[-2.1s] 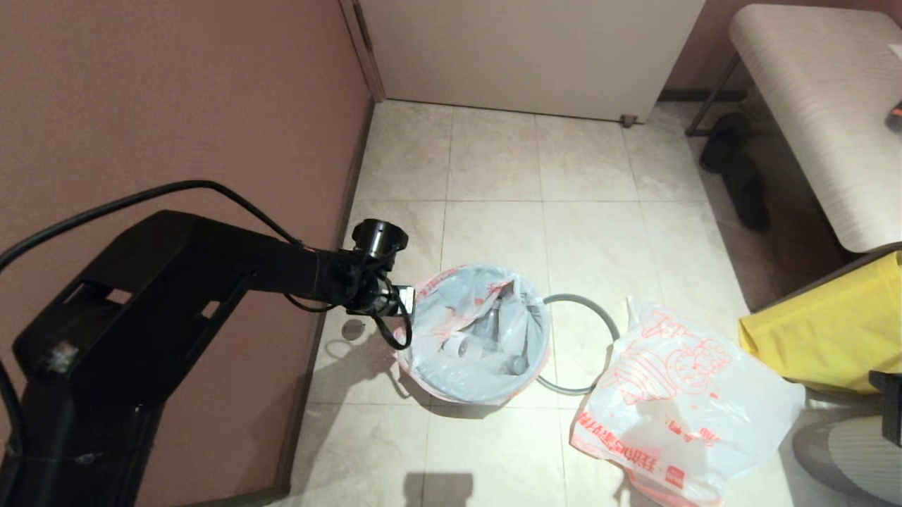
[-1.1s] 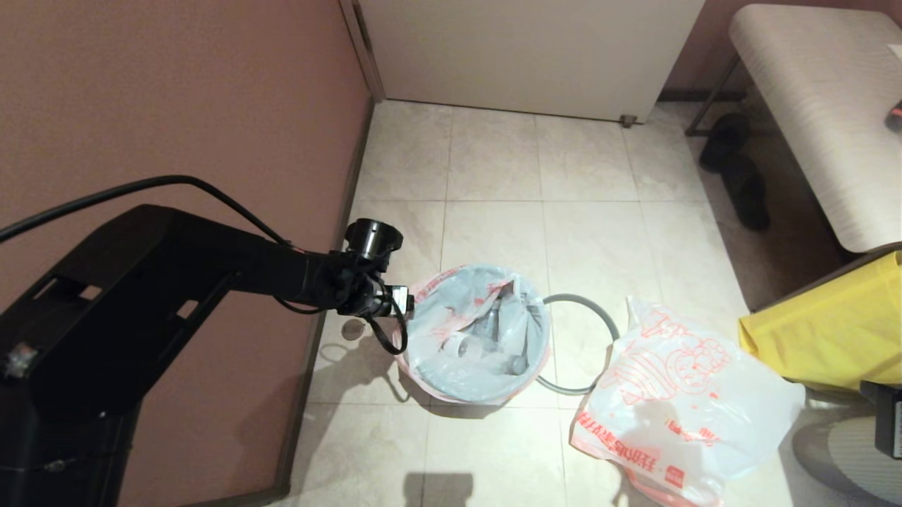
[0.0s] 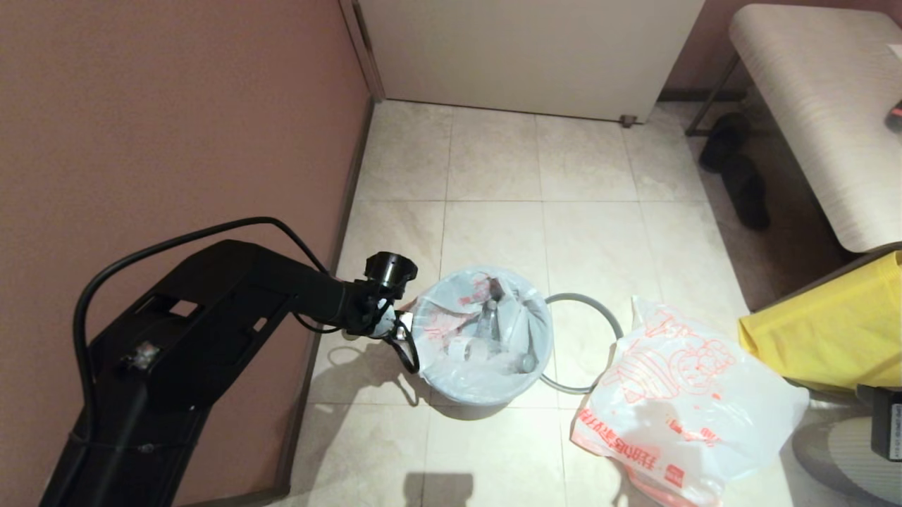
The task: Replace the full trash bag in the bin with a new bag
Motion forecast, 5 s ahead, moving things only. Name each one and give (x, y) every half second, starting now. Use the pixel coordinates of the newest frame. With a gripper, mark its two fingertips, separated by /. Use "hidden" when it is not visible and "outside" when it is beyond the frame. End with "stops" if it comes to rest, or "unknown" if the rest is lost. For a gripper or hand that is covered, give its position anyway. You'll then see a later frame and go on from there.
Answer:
round grey trash bin: (482, 345) (474, 341) (459, 337) (458, 336) (457, 335) (457, 335) (460, 336) (467, 340) (477, 351) (481, 353) (484, 355)
full trash bag with bottles: (479, 337) (471, 333) (455, 330) (454, 329) (453, 328) (454, 328) (458, 329) (466, 332) (474, 344) (480, 347) (482, 349)
robot's left gripper: (377, 325)/(385, 326) (372, 316)/(373, 316) (374, 274)/(375, 274) (398, 271)/(399, 271) (357, 279)/(378, 279) (341, 303)/(383, 298) (345, 307)/(390, 297) (363, 316)/(407, 306) (362, 324)/(410, 313) (373, 328)/(419, 310) (369, 348)/(416, 329)
robot's right gripper: (862, 385)/(864, 385) (862, 387)/(865, 387) (852, 386)/(855, 387) (847, 384)/(849, 384) (840, 388)/(842, 388) (837, 393)/(840, 393) (834, 394)/(836, 394) (821, 396)/(823, 396) (820, 397)/(822, 398) stops

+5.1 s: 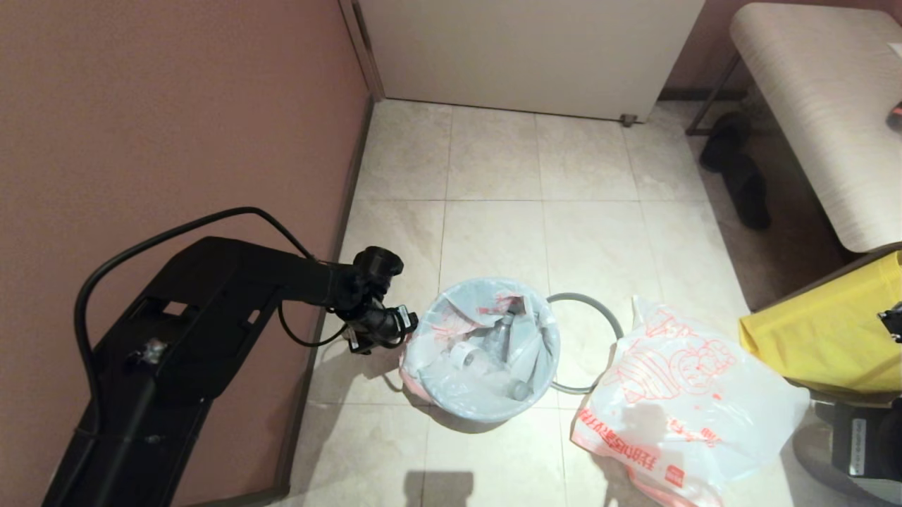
round grey trash bin: (485, 355) (485, 355) (481, 351) (474, 346) (467, 342) (470, 344) stops
full trash bag with bottles: (482, 349) (483, 349) (479, 344) (471, 339) (464, 335) (467, 337) stops
robot's left gripper: (368, 350)/(415, 332) (353, 360)/(403, 347) (344, 354)/(394, 344) (357, 352)/(386, 346) (370, 349)/(371, 349) (371, 344)/(372, 344) (366, 333)/(367, 333) (370, 326)/(371, 326) (374, 320)/(375, 320) (376, 327)/(378, 326) (377, 346)/(378, 346)

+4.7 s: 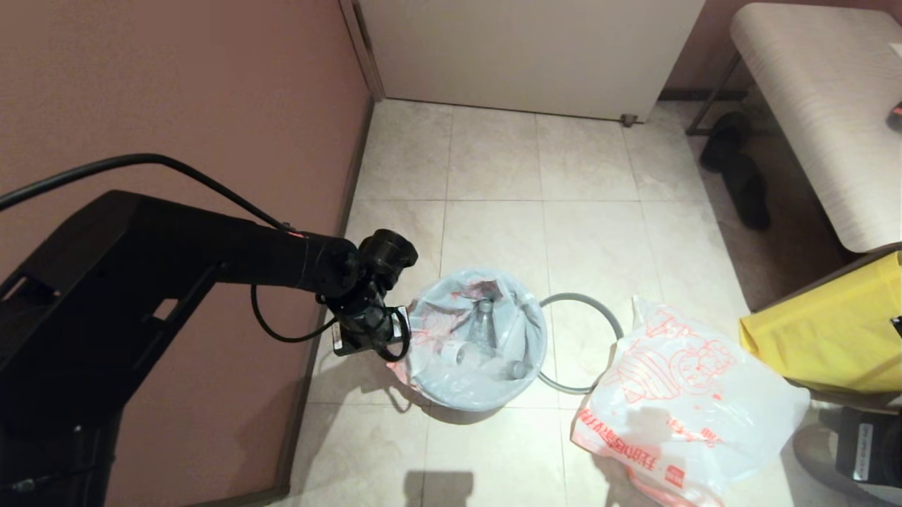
robot's left gripper: (378, 345)/(379, 345) (377, 340)/(378, 340) (378, 343)/(379, 342) (362, 368)/(363, 367) (374, 379)/(374, 379) (386, 384)/(387, 383) (366, 384)/(367, 383) (326, 352)/(327, 352) (173, 284)/(175, 284) outside (32, 264)/(34, 265)
robot's right gripper: (821, 409)/(824, 409) (821, 409)/(823, 409) (822, 414)/(824, 414) (813, 415)/(816, 416) (809, 416)/(811, 416) (806, 417)/(808, 418) (743, 400)/(745, 401) (656, 379)/(657, 379) (614, 377)/(615, 377) (583, 379)/(584, 379) (579, 381)/(580, 381)

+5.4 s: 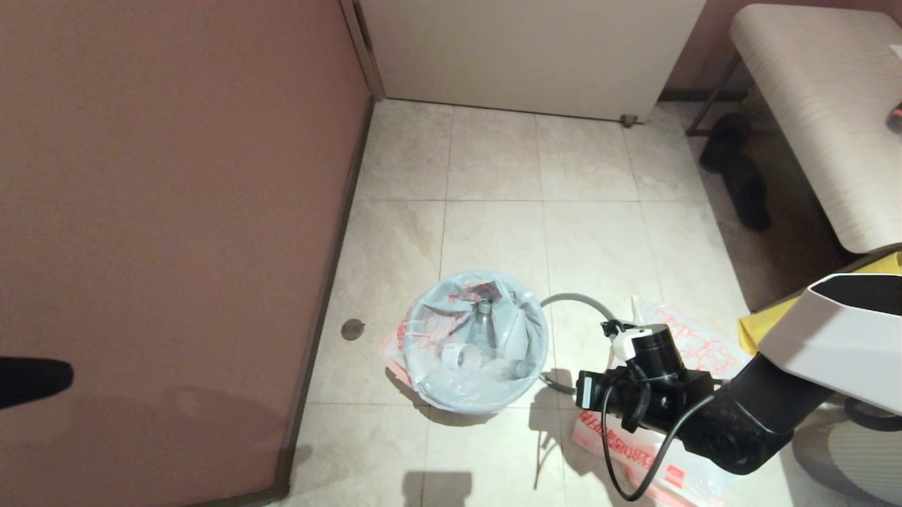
robot's left gripper: (55, 375)/(56, 376) (35, 462)/(35, 465) outside outside outside outside outside outside outside stops
robot's right gripper: (581, 382)/(582, 382) (587, 382)/(588, 382) (586, 382)/(588, 382) (586, 382)/(587, 382) (586, 386)/(587, 386) (587, 386)/(587, 386) (585, 382)/(586, 382) (588, 372)/(589, 372) (584, 376)/(585, 376) (570, 346)/(571, 346) (552, 349)/(579, 349)

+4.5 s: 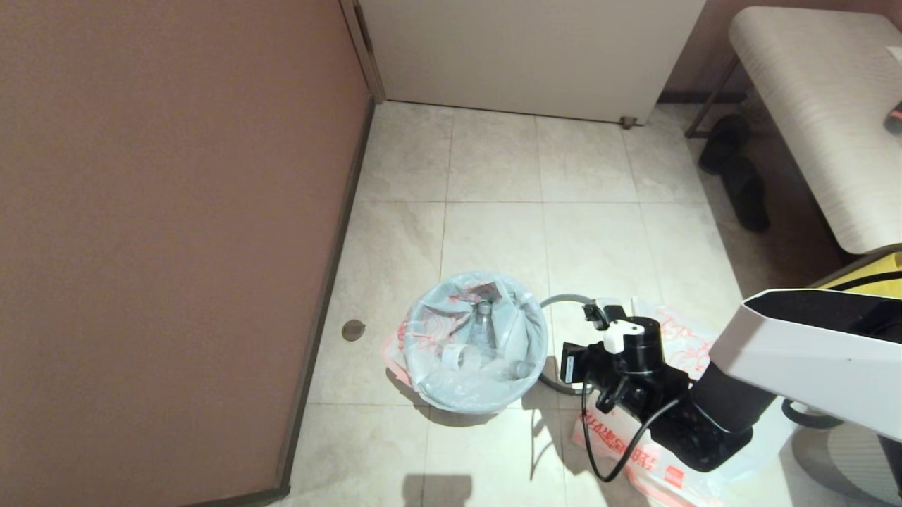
round grey trash bin: (476, 346) (475, 346) (466, 346) (464, 349) (466, 351) (469, 352) (467, 350) (460, 346) (458, 345) (452, 342) (445, 340)
full trash bag with bottles: (472, 344) (471, 344) (463, 342) (460, 345) (462, 347) (467, 349) (464, 348) (456, 344) (454, 342) (447, 339) (442, 336)
robot's right gripper: (568, 344)/(570, 344) (551, 349)/(579, 349) (531, 352)/(570, 353) (533, 363)/(577, 359) (528, 368)/(572, 361) (543, 371)/(587, 364) (525, 384)/(569, 373) (517, 371)/(563, 358) (526, 365)/(573, 355) (525, 355)/(571, 348) (507, 359)/(554, 353)

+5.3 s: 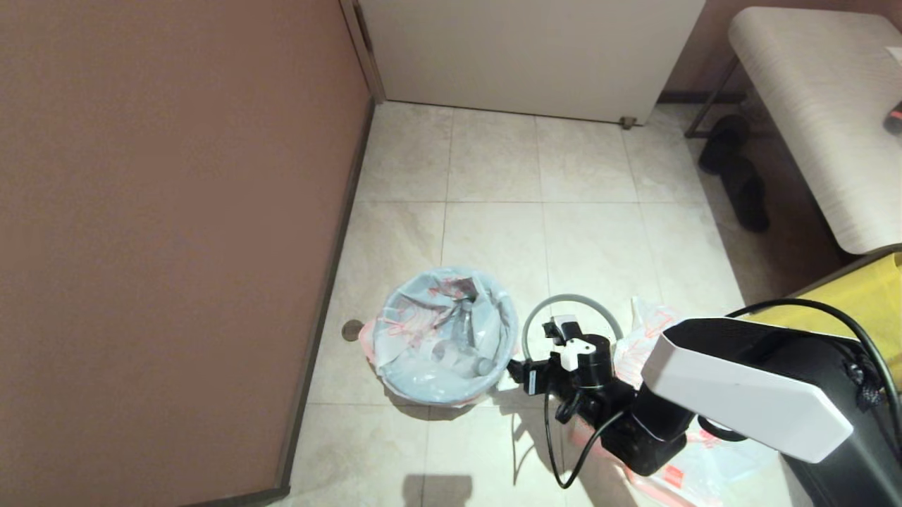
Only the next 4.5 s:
round grey trash bin: (445, 341) (444, 345) (443, 345) (443, 345) (439, 340) (435, 321) (433, 314) stops
full trash bag with bottles: (443, 338) (440, 341) (438, 341) (438, 341) (435, 337) (432, 319) (429, 310) stops
robot's right gripper: (506, 358)/(554, 352) (504, 371)/(552, 360) (492, 386)/(539, 371) (478, 410)/(528, 394) (468, 396)/(520, 382) (482, 354)/(532, 349) (495, 329)/(543, 328) (484, 346)/(532, 340) (492, 356)/(539, 346) (506, 357)/(529, 351)

